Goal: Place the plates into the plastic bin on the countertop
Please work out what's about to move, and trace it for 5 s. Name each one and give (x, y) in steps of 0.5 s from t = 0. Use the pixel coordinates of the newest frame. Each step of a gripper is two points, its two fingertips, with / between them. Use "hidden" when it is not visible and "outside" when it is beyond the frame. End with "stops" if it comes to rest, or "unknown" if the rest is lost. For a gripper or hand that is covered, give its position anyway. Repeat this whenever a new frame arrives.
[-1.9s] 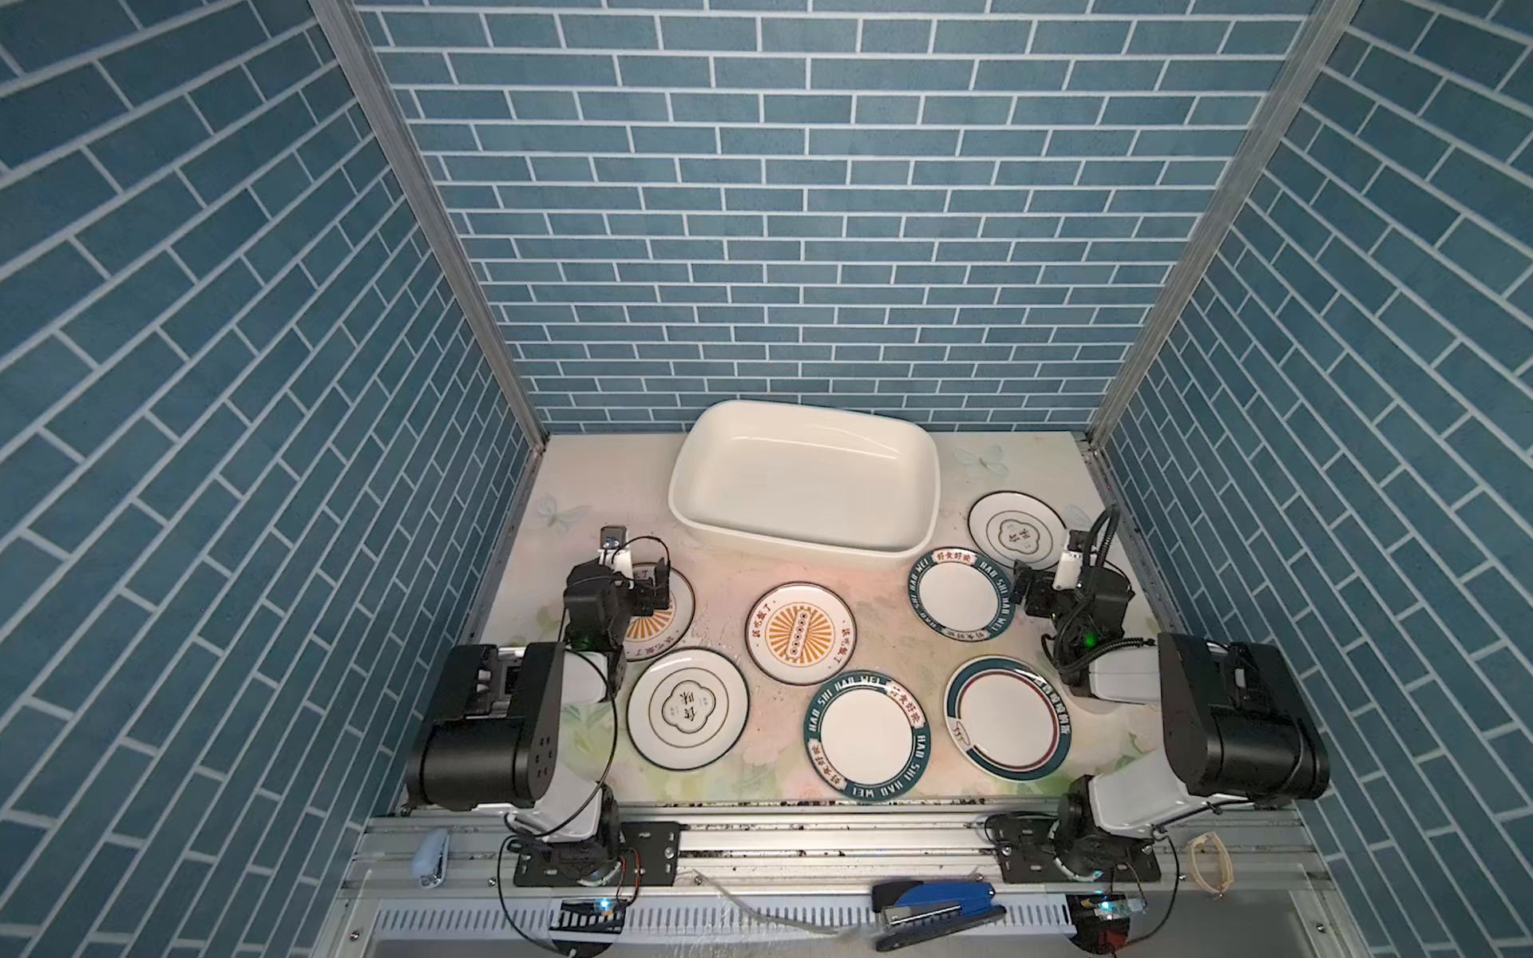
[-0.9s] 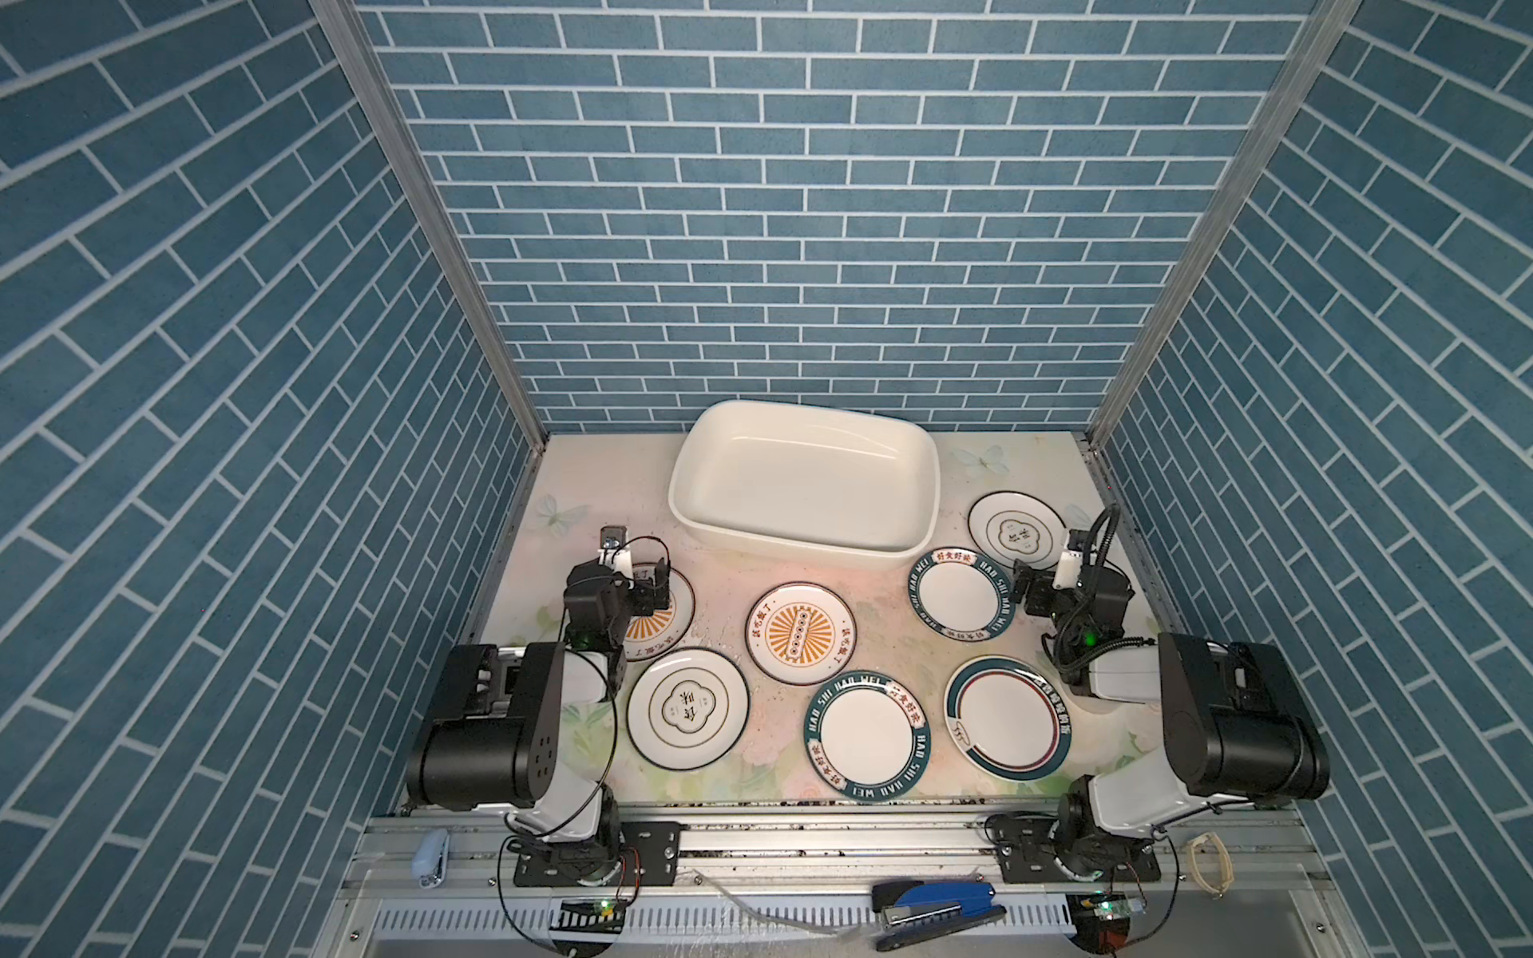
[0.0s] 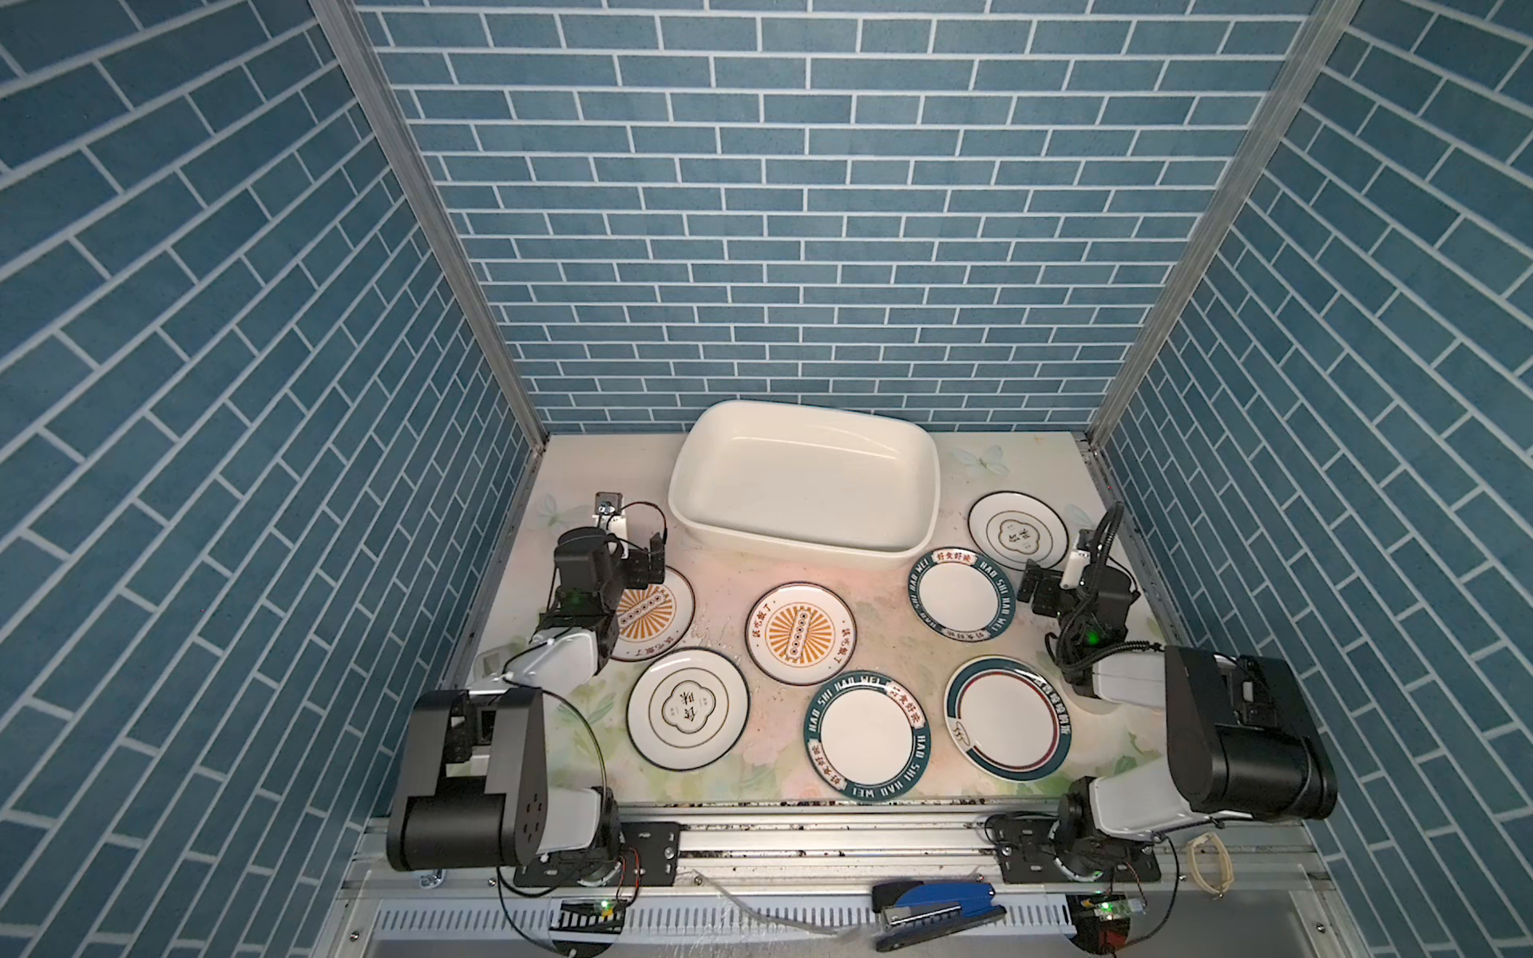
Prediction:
robot's left gripper: (598, 534)/(658, 538) (600, 522)/(661, 534) (608, 473)/(670, 490) (672, 469)/(725, 491) (695, 471)/(745, 493) (698, 471)/(747, 492) stops
robot's right gripper: (1030, 563)/(1088, 574) (1068, 500)/(1127, 525) (1044, 544)/(1085, 575) (1039, 568)/(1062, 601) (1042, 569)/(1053, 597) (1052, 558)/(1061, 584) (1057, 542)/(1063, 560) (1054, 543)/(1058, 554) (1052, 547)/(1053, 550) (1051, 545)/(1052, 547) (1060, 538)/(1061, 540)

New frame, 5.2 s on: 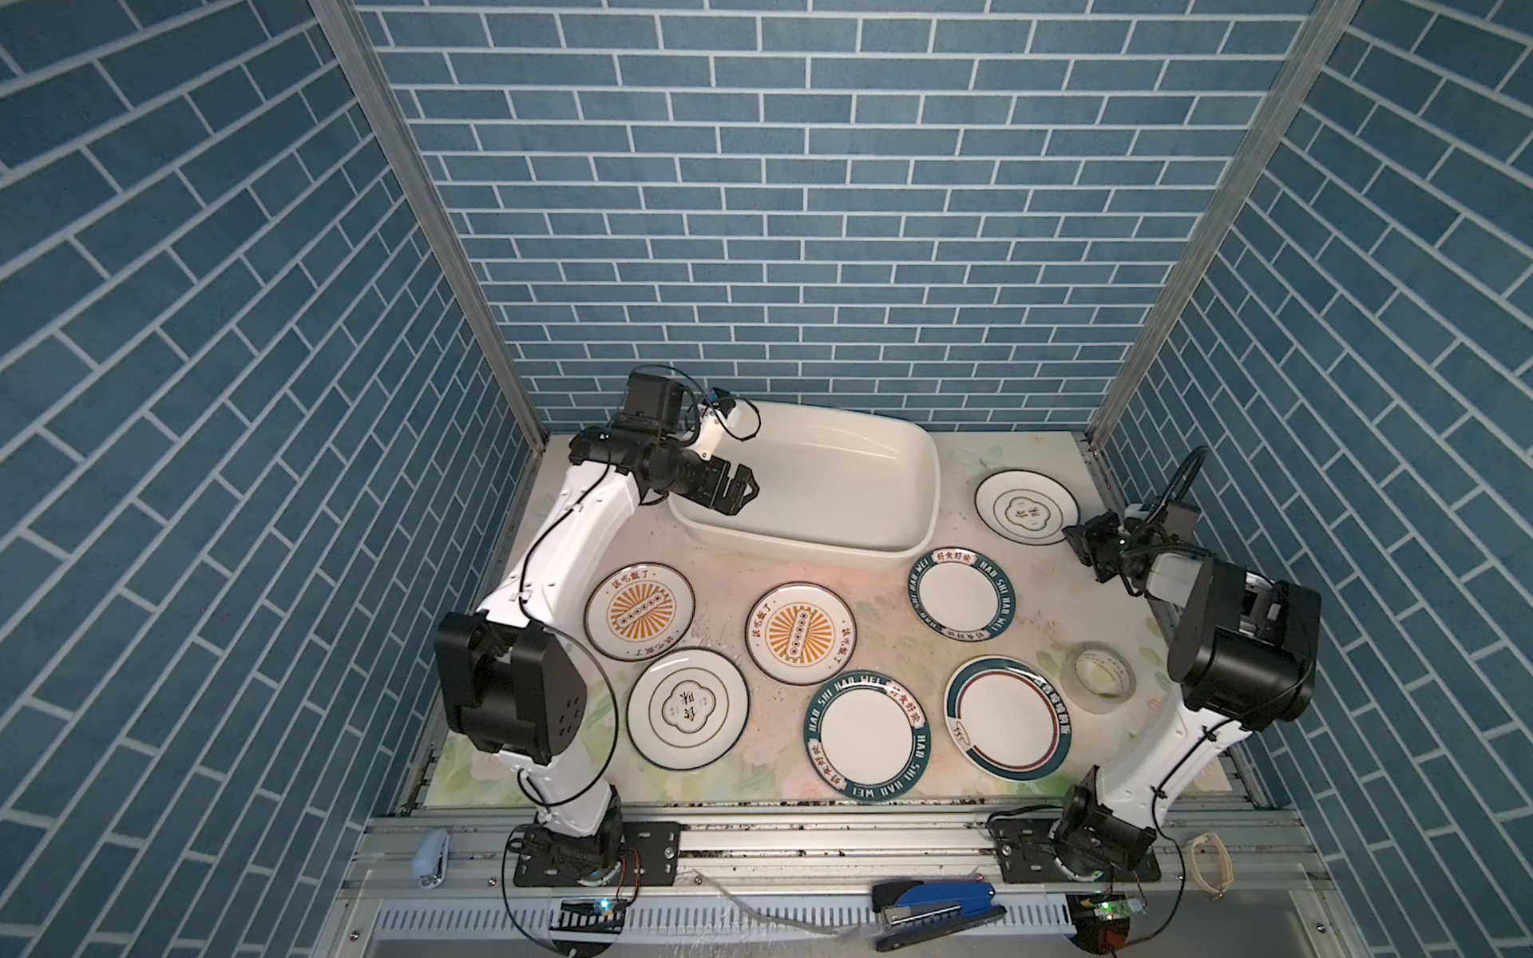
white plate with thin dark rim: (1028, 505) (1035, 489) (1024, 468) (968, 460) (884, 460) (800, 460) (772, 469) (758, 480) (747, 486) stops
robot's left gripper: (707, 471)/(756, 492) (694, 448)/(747, 472) (678, 459)/(731, 484) (656, 466)/(714, 488) (656, 460)/(715, 475) (664, 458)/(722, 472) stops
robot's right gripper: (1065, 530)/(1065, 531) (1073, 514)/(1073, 516) (1070, 498)/(1071, 499) (1019, 457)/(1020, 459) (921, 458)/(922, 459) (839, 453)/(840, 454) (797, 474)/(798, 475) (787, 479)/(788, 480) (782, 485)/(783, 485) stops

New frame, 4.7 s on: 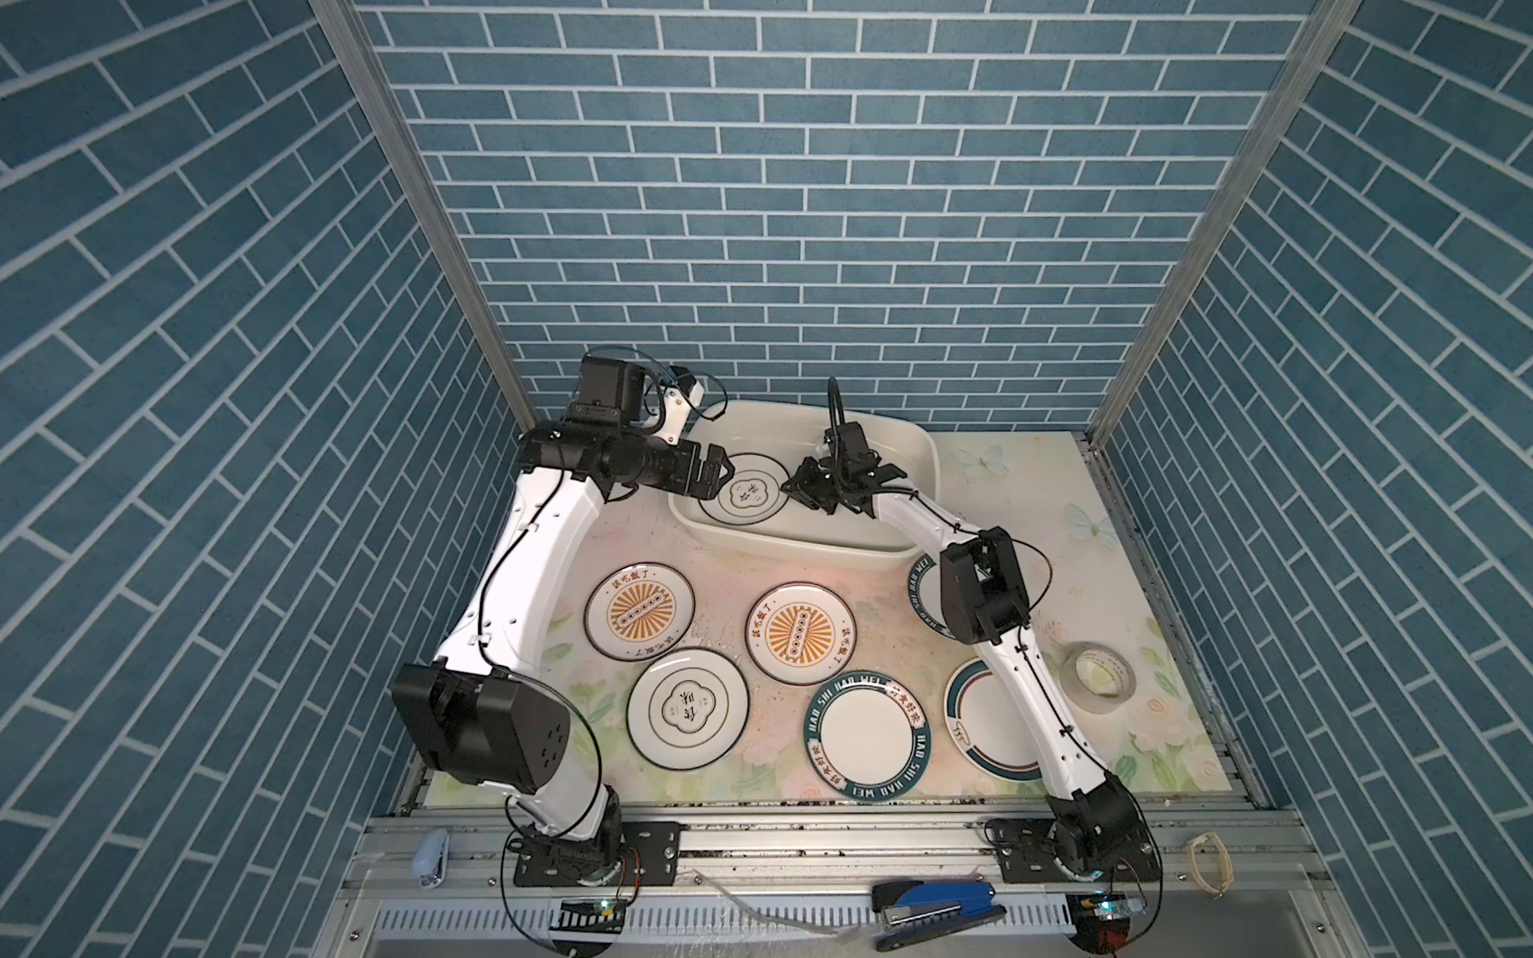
robot's left gripper: (675, 459)/(731, 472) (675, 459)/(731, 472) (673, 459)/(729, 475) (679, 456)/(732, 478) (700, 473)/(747, 496) (712, 481)/(757, 504) stops
robot's right gripper: (778, 487)/(782, 490) (777, 487)/(791, 497) (808, 443)/(826, 452) (932, 476)/(946, 483) (1000, 566)/(1014, 579) (1018, 603)/(1030, 619) (1008, 610)/(1016, 624) (1005, 607)/(1010, 616) (1008, 606)/(1013, 615) (1007, 603)/(1009, 607) (1007, 599)/(1009, 601)

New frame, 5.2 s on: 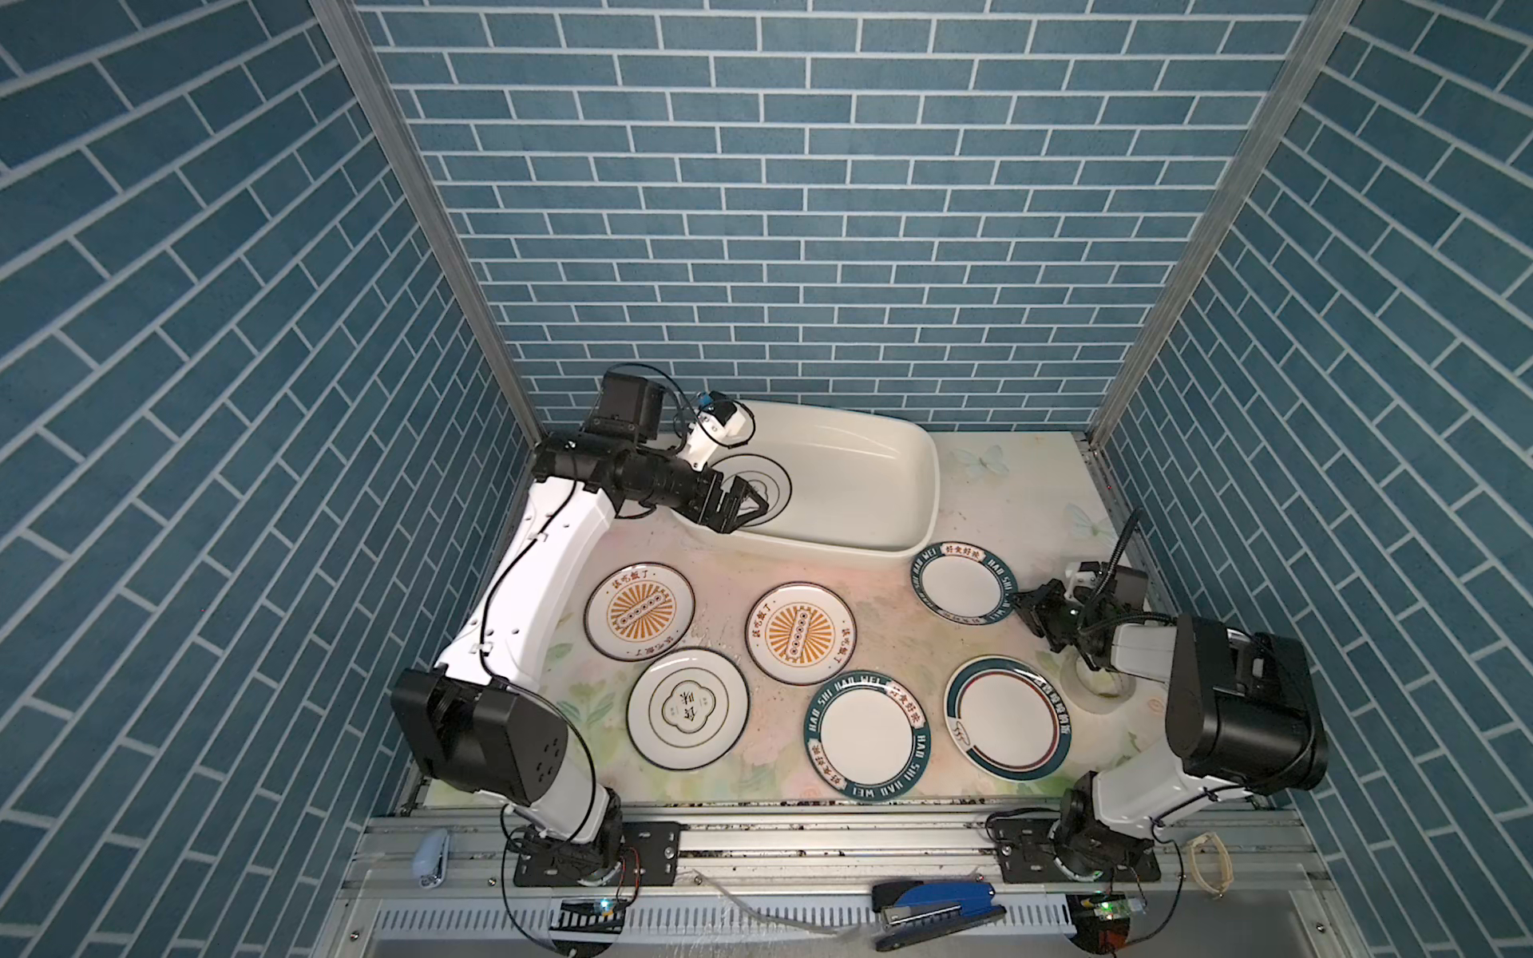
small plate with lettered green rim: (965, 582) (981, 578) (1004, 561) (1023, 546) (1014, 515) (961, 460) (840, 450) (775, 462) (760, 474) stops
robot's left gripper: (721, 485)/(766, 509) (720, 485)/(765, 508) (714, 484)/(761, 507) (705, 481)/(755, 503) stops
robot's right gripper: (1010, 598)/(1011, 600) (1027, 594)/(1028, 596) (1055, 588)/(1056, 589) (1083, 562)/(1084, 564) (1096, 529)/(1097, 531) (1013, 460)/(1015, 462) (873, 431)/(875, 432) (810, 457)/(811, 458) (795, 461)/(796, 461) (789, 468)/(790, 468) (787, 473)/(788, 473)

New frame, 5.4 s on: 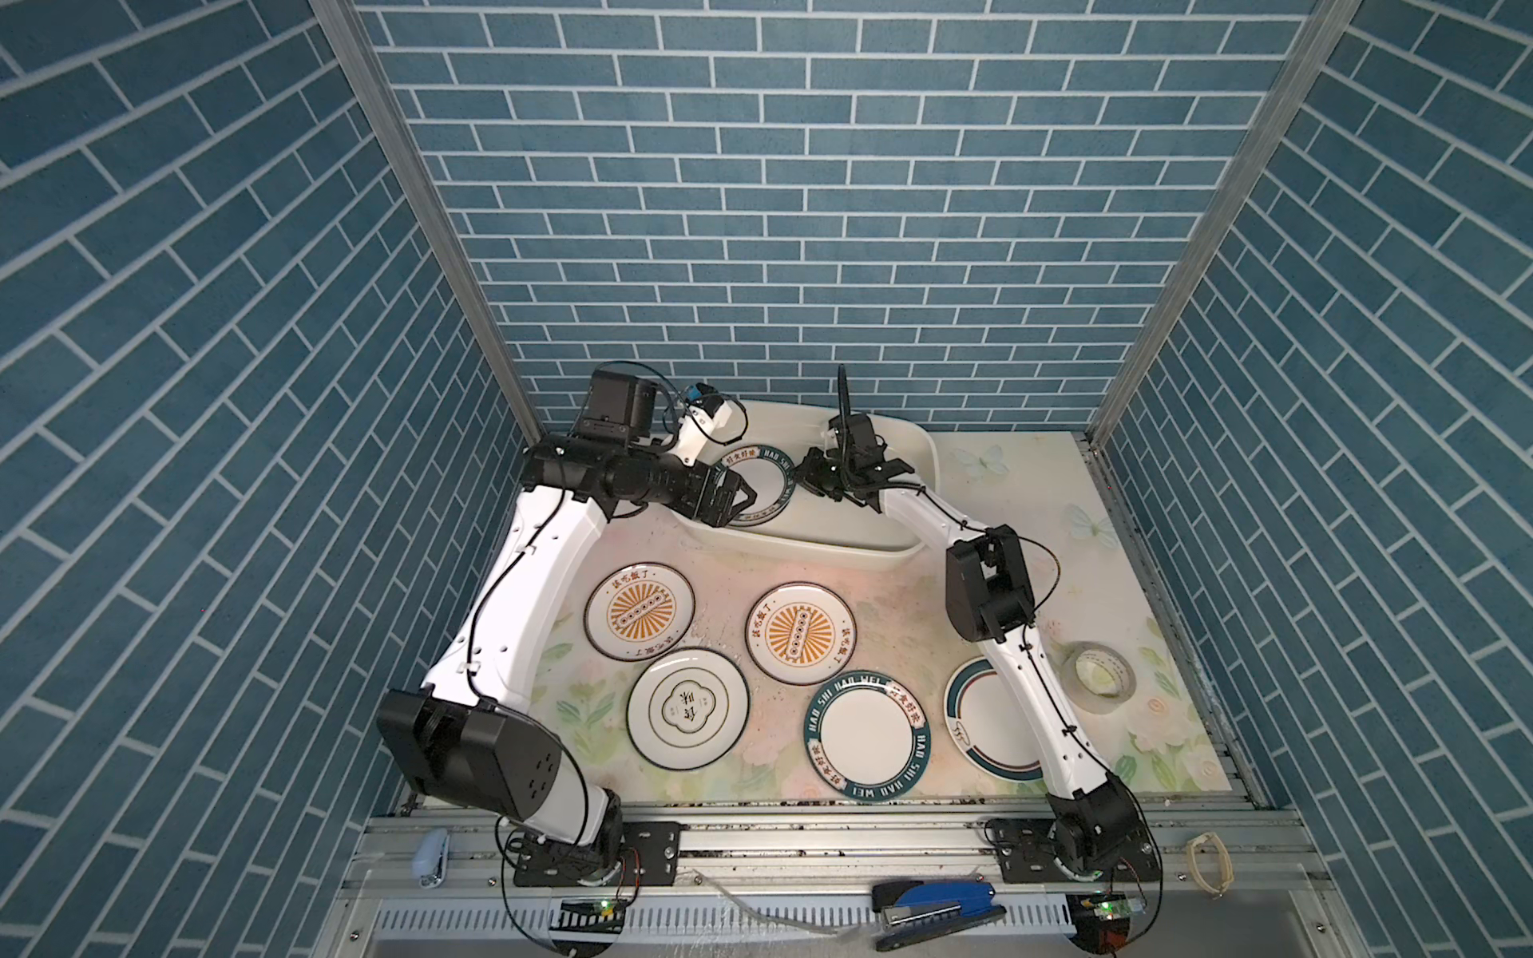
robot's right gripper: (785, 473)/(787, 475) (783, 472)/(788, 475) (783, 473)/(789, 476) (784, 479)/(792, 484) (786, 487)/(794, 491) (792, 478)/(801, 482) (894, 441)/(911, 448) (997, 624)/(1045, 654) (1041, 724)/(1094, 767) (1017, 714)/(1059, 760) (1026, 715)/(1068, 764)

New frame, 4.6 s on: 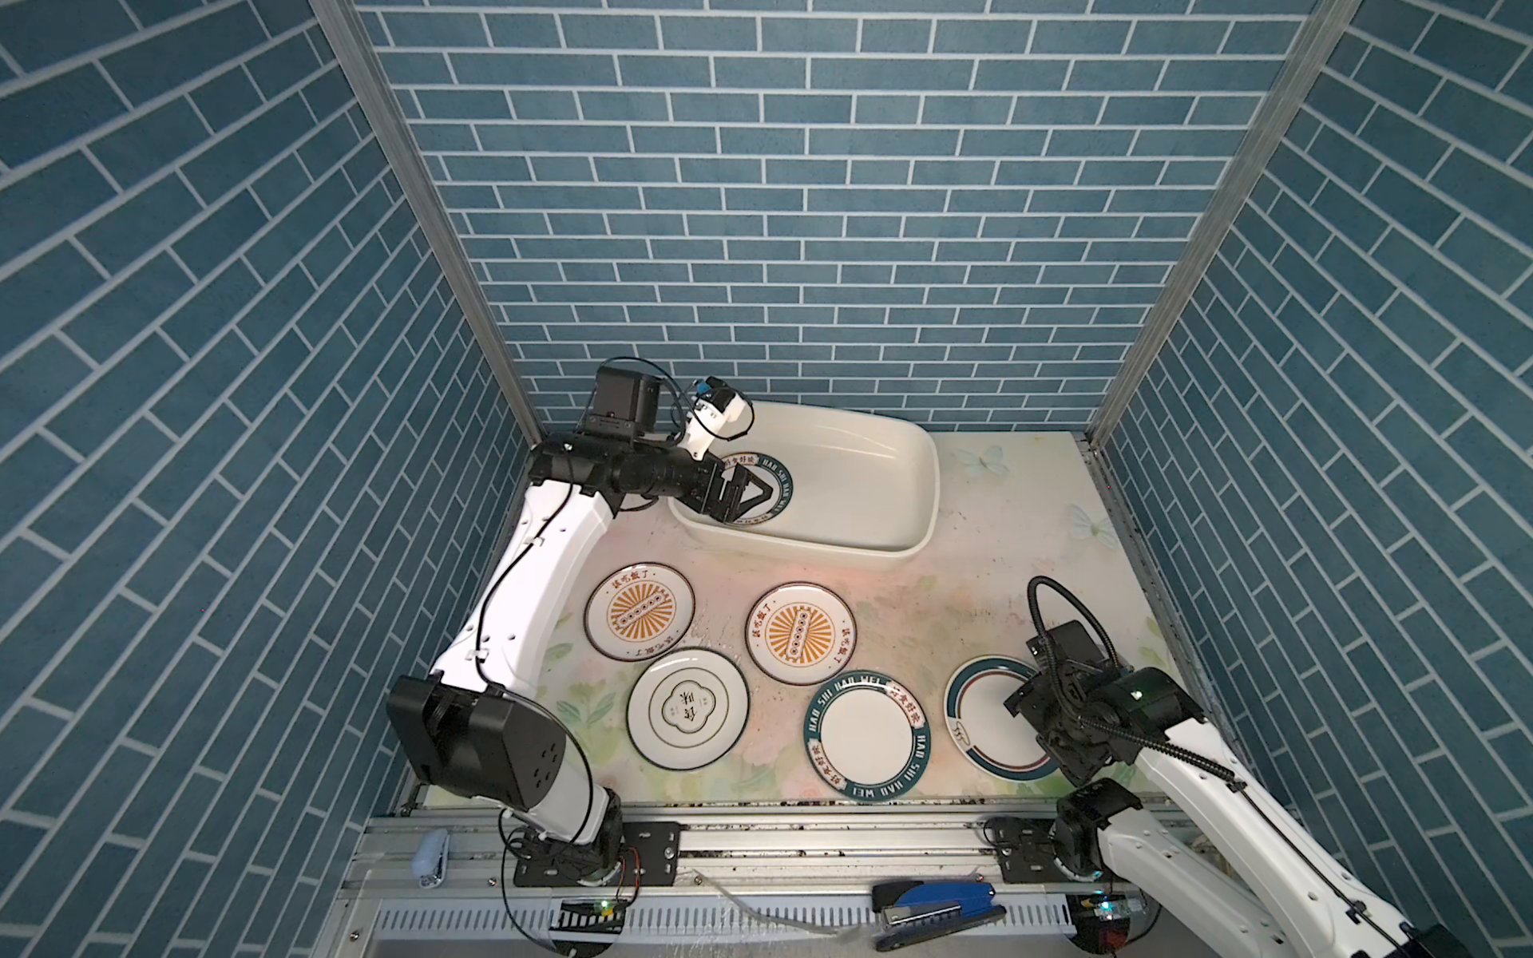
plate with green and red rings: (1006, 716) (1006, 716) (1006, 716) (1006, 716) (1002, 712) (987, 697) (969, 679) (965, 673) (960, 665) (952, 657) (945, 648)
robot's right gripper: (1019, 714)/(1061, 761) (1028, 715)/(1069, 764) (1035, 718)/(1078, 765) (1031, 720)/(1071, 768) (1022, 717)/(1058, 761) (1016, 702)/(1042, 742) (1003, 677)/(1022, 709) (996, 690)/(1012, 718) (990, 696)/(999, 713) (989, 686)/(994, 697) (985, 679)/(989, 685)

